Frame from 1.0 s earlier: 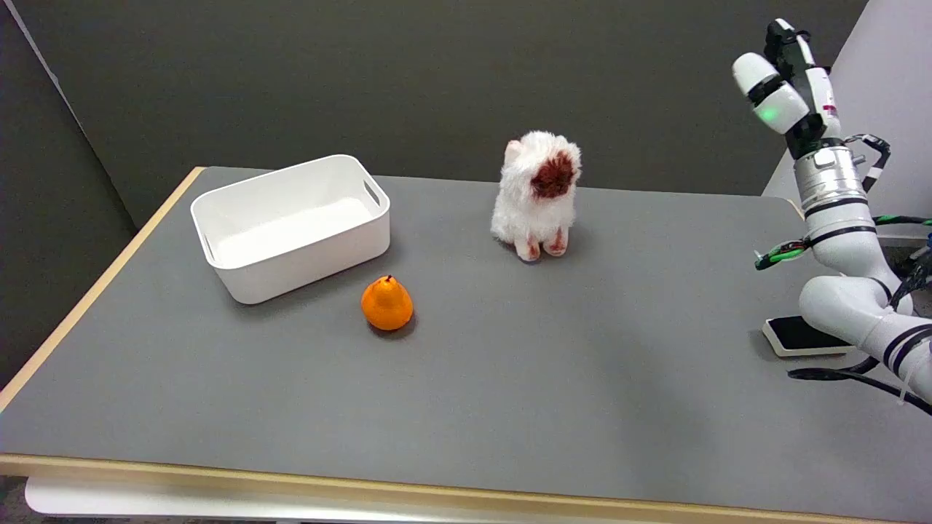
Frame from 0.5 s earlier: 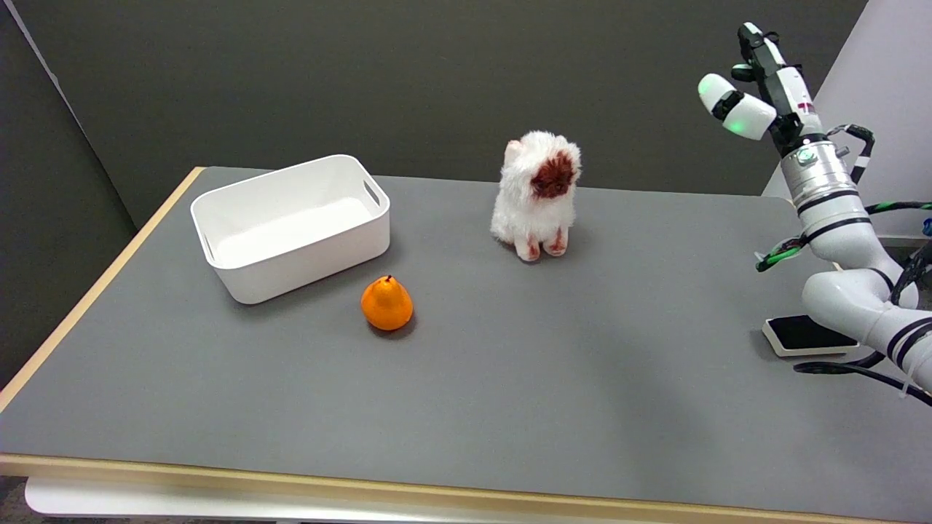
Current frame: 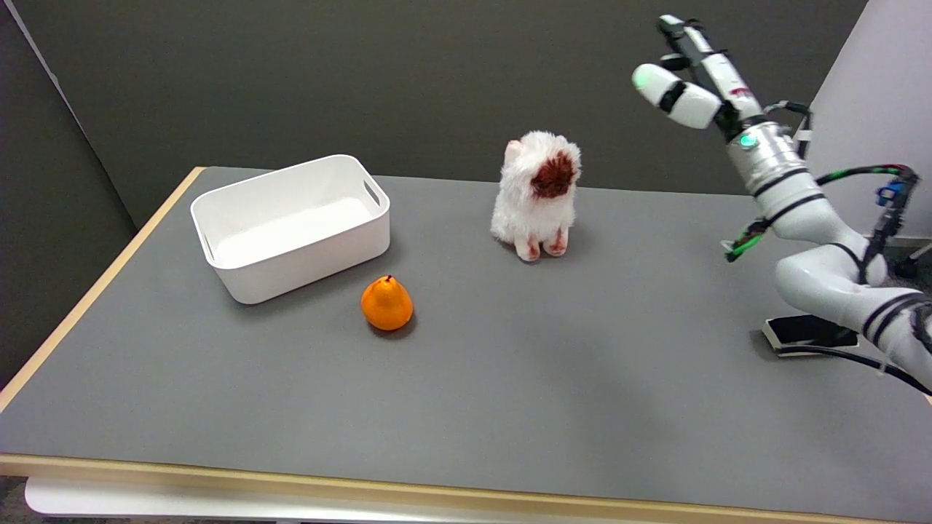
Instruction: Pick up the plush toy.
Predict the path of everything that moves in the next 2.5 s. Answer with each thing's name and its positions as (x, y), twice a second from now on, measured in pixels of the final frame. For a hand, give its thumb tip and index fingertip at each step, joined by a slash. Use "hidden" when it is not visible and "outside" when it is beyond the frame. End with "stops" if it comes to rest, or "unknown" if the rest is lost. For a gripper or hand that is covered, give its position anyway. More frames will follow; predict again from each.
white plush toy: (536, 195) (536, 195) (536, 195) (530, 196) (520, 210) (520, 214)
robot hand: (639, 73)/(663, 19) (561, 103)/(578, 54) (526, 132)/(549, 95) (502, 150)/(529, 116) (485, 196)/(518, 154) (480, 201)/(520, 159)

